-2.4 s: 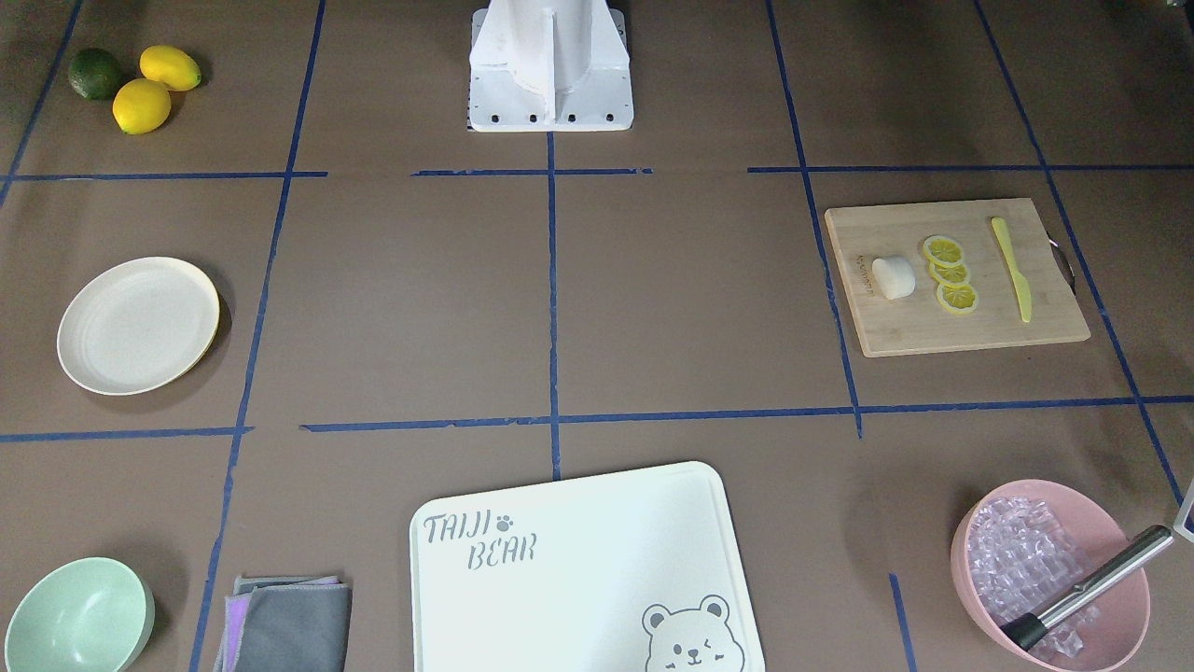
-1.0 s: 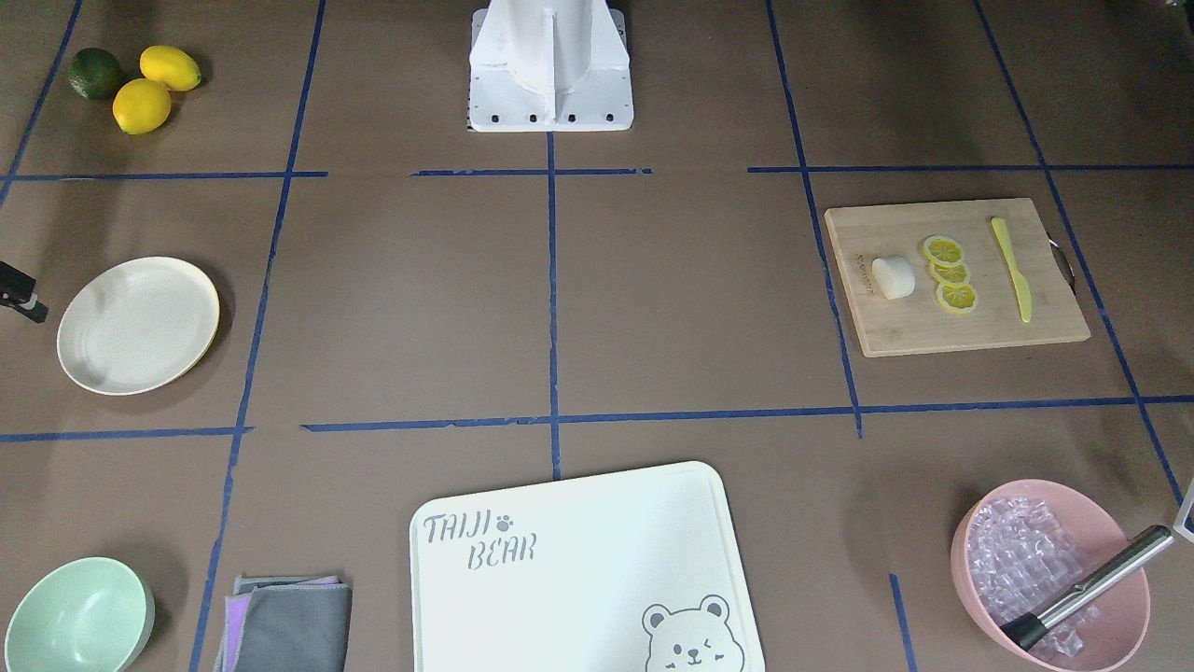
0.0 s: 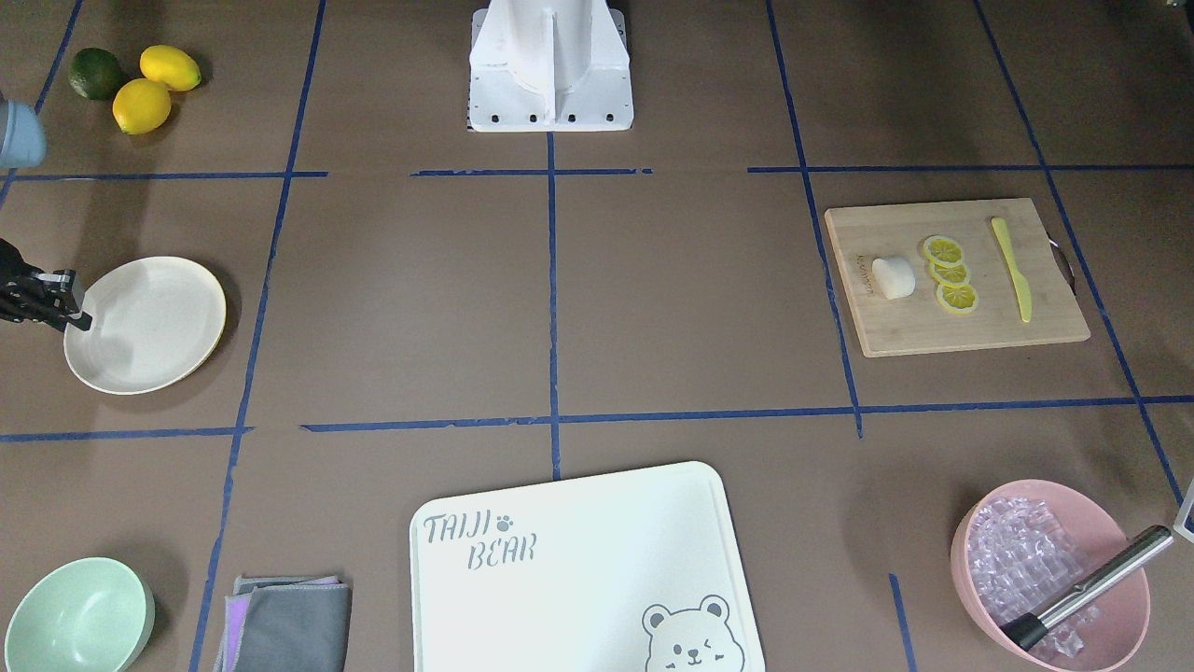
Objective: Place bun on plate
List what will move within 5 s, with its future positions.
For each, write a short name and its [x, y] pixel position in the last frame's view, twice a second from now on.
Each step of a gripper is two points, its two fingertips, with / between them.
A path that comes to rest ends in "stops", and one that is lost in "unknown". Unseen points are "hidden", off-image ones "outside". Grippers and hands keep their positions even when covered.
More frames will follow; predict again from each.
round cream plate: [146, 325] [175, 321] [276, 319] [426, 319] [494, 310] [554, 299] stops
robot's left gripper: outside outside outside outside outside outside outside outside outside outside outside/[1172, 216]
robot's right gripper: [92, 327]/[67, 331] [92, 328]/[89, 328] [172, 333]/[169, 334] [352, 330]/[349, 331] [467, 313]/[464, 314] [493, 302]/[487, 303] [468, 320]/[414, 325] [282, 362]/[199, 369] outside outside outside

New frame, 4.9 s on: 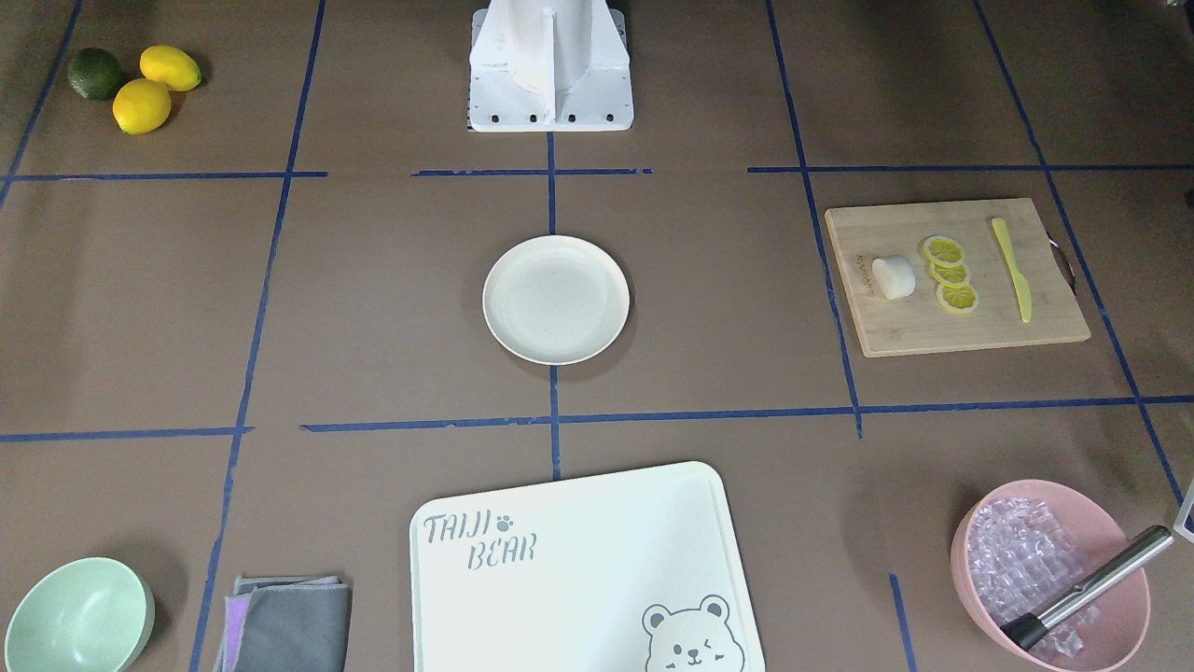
small white bun: [894, 276] [894, 276] [894, 276] [894, 276] [894, 276] [887, 276] hidden hidden hidden hidden [567, 286]
robot's left gripper: outside [1104, 252]/[1037, 244] [975, 267]/[913, 266] [936, 275]/[876, 277] [923, 291]/[873, 293] [895, 292]/[881, 292] [829, 294]/[820, 294] [686, 295]/[675, 296] [585, 291]/[569, 293] [589, 290]/[541, 296] [629, 280]/[564, 285]

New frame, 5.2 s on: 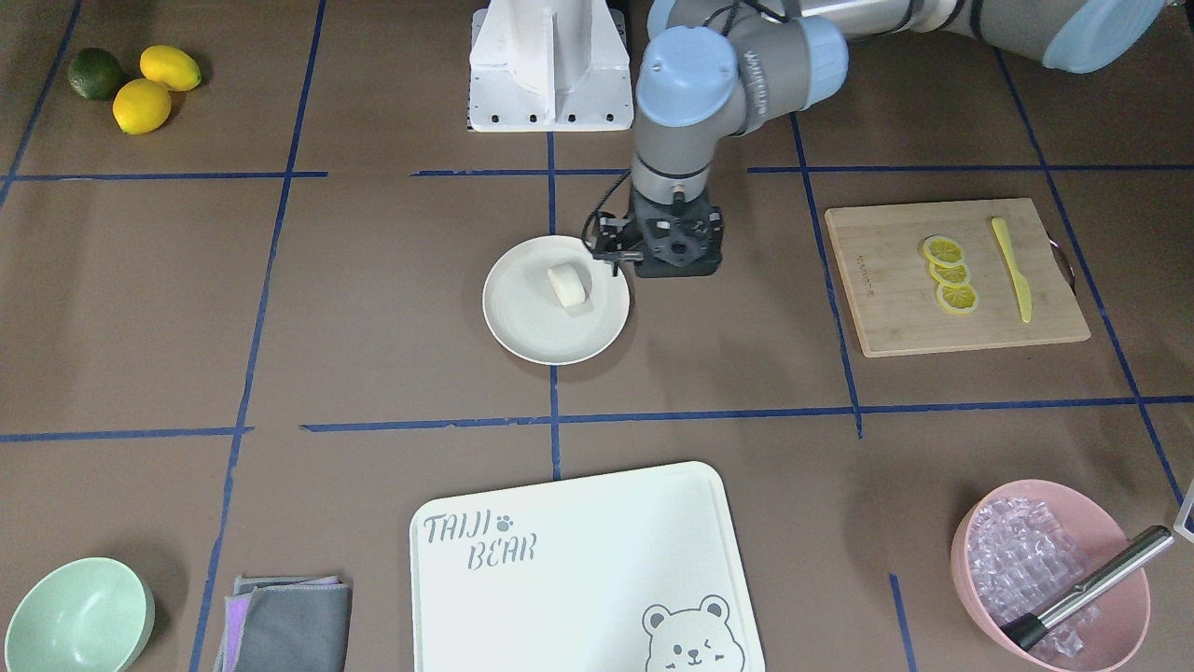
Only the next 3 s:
robot's left gripper: [688, 274]/[621, 276] [933, 266]/[859, 257] outside/[1123, 223] outside outside stops

